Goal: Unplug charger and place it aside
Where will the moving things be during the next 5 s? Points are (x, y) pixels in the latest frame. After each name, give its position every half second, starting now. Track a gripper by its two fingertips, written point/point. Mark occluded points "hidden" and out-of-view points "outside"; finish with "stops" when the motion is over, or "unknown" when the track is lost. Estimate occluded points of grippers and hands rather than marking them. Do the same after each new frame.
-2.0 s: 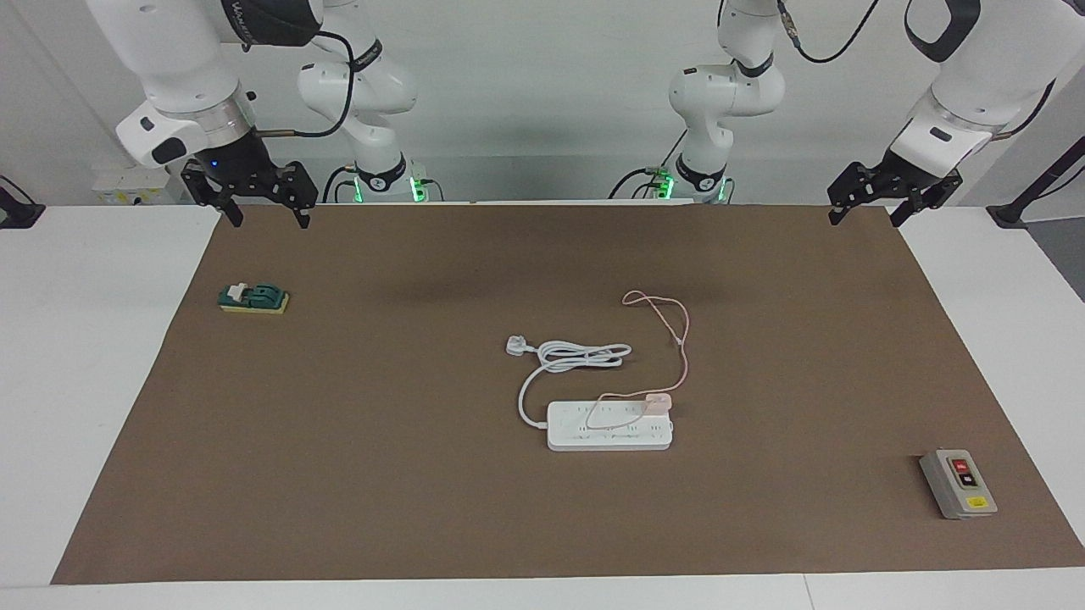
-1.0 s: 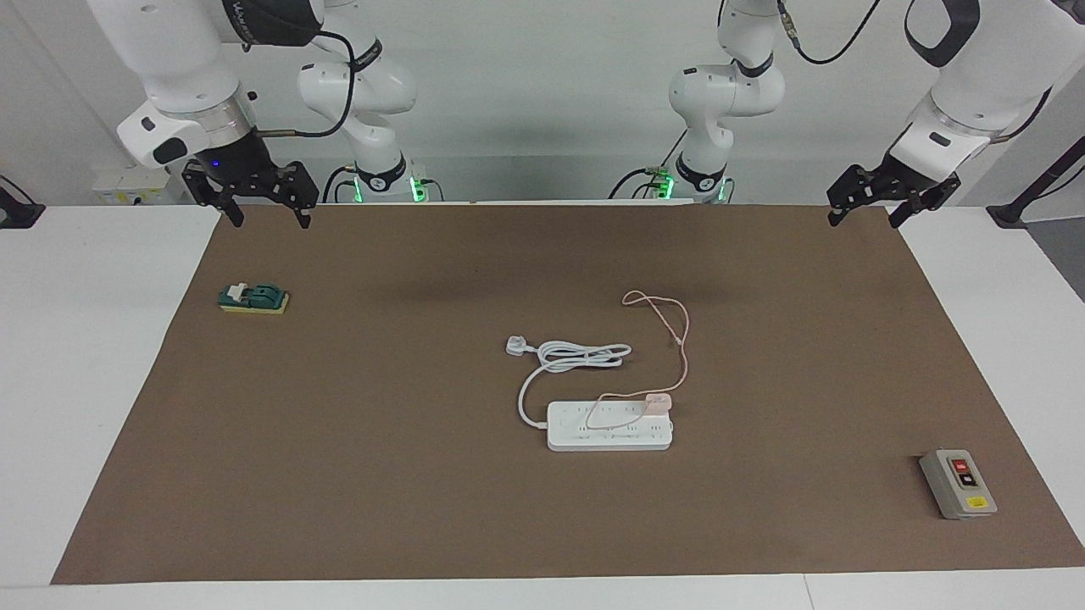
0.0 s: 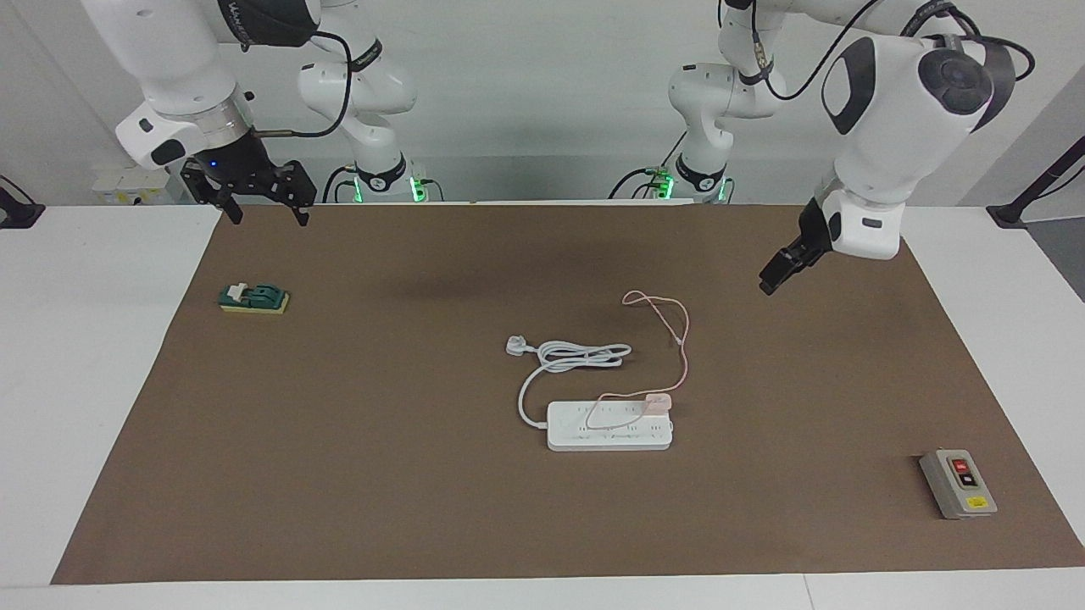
robot's left gripper: (770, 289)/(808, 263) (737, 374)/(752, 330) (710, 429)/(711, 380) (689, 442)/(685, 394) (678, 437)/(674, 391) (670, 427)/(668, 398) (668, 414)/(667, 398) stops
robot's right gripper: (241, 219)/(302, 221) (258, 228)/(316, 231) (363, 262)/(409, 276) (471, 298)/(506, 321) (531, 334)/(555, 366) (555, 366)/(571, 406) (563, 381)/(577, 422) (565, 390)/(578, 432) (565, 396)/(578, 438) stops

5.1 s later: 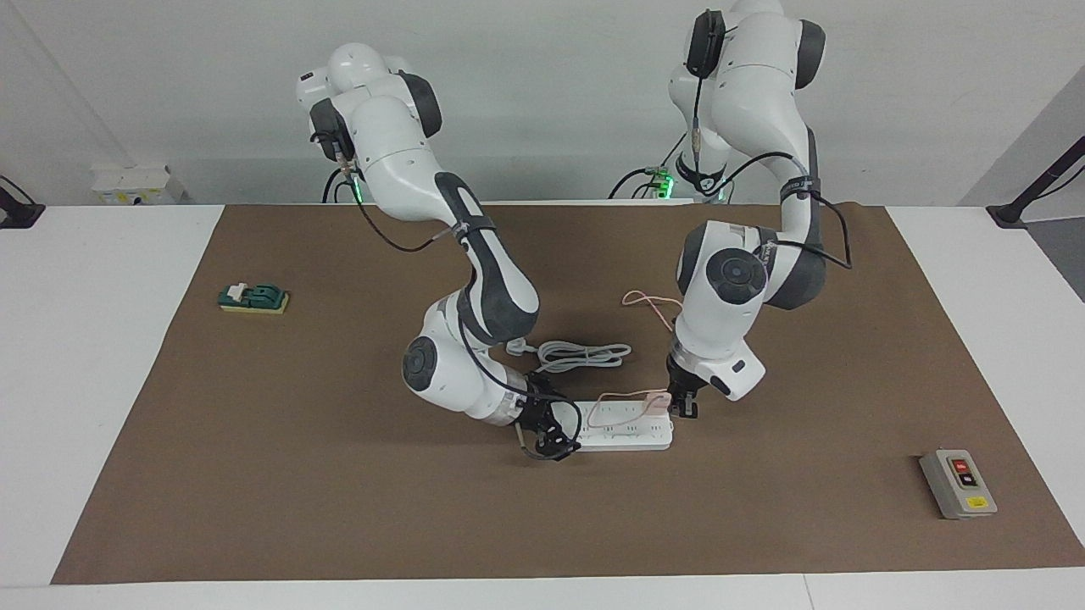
pink charger with cable: (658, 403) (658, 403) (658, 403) (658, 403) (657, 401) (658, 398) (685, 391) (756, 363) (810, 332) (832, 328) (807, 369)
robot's left gripper: (677, 411)/(676, 395) (704, 396)/(704, 396) (694, 413)/(692, 391) (674, 421)/(672, 377) (660, 415)/(660, 379) (661, 408)/(661, 393) (692, 406)/(690, 390) (767, 372)/(769, 355) (845, 326)/(851, 312) (859, 312)/(874, 291) (867, 303)/(898, 275)
robot's right gripper: (564, 405)/(576, 446) (564, 405)/(576, 446) (564, 405)/(576, 446) (564, 405)/(576, 446) (564, 405)/(576, 446) (564, 405)/(576, 446) (564, 405)/(576, 446) (564, 405)/(576, 446) (563, 403)/(577, 445) (531, 368)/(546, 411) (439, 311)/(463, 349)

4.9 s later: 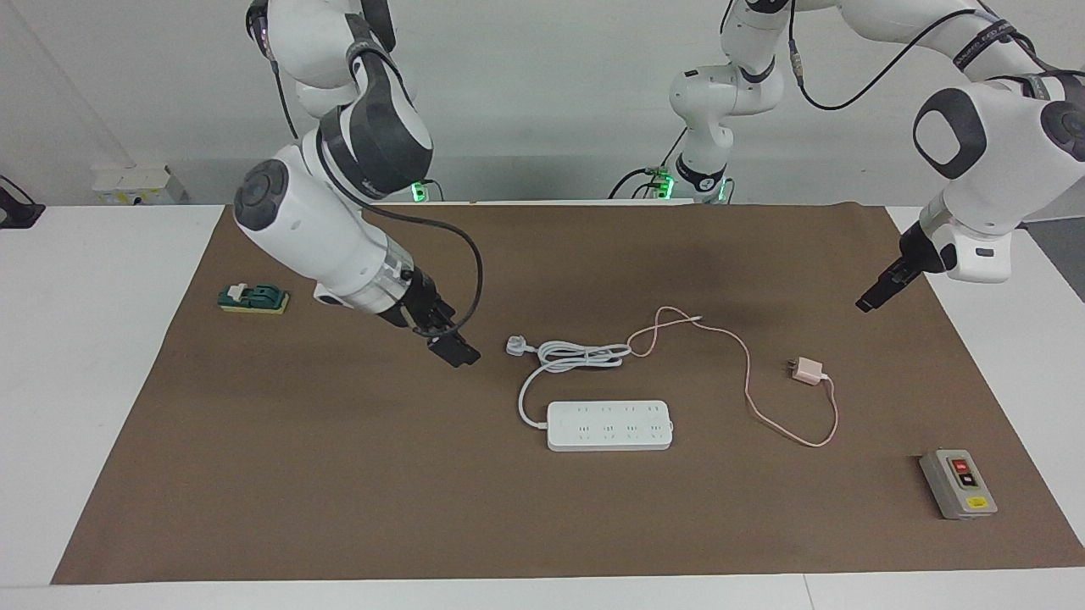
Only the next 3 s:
robot's left gripper: (866, 306)/(895, 277) (874, 268)/(919, 253) (876, 202)/(929, 195) (869, 196)/(923, 191) (857, 201)/(911, 198) stops
robot's right gripper: (451, 318)/(473, 357) (355, 284)/(395, 307) (282, 248)/(338, 255) (222, 210)/(289, 208) stops

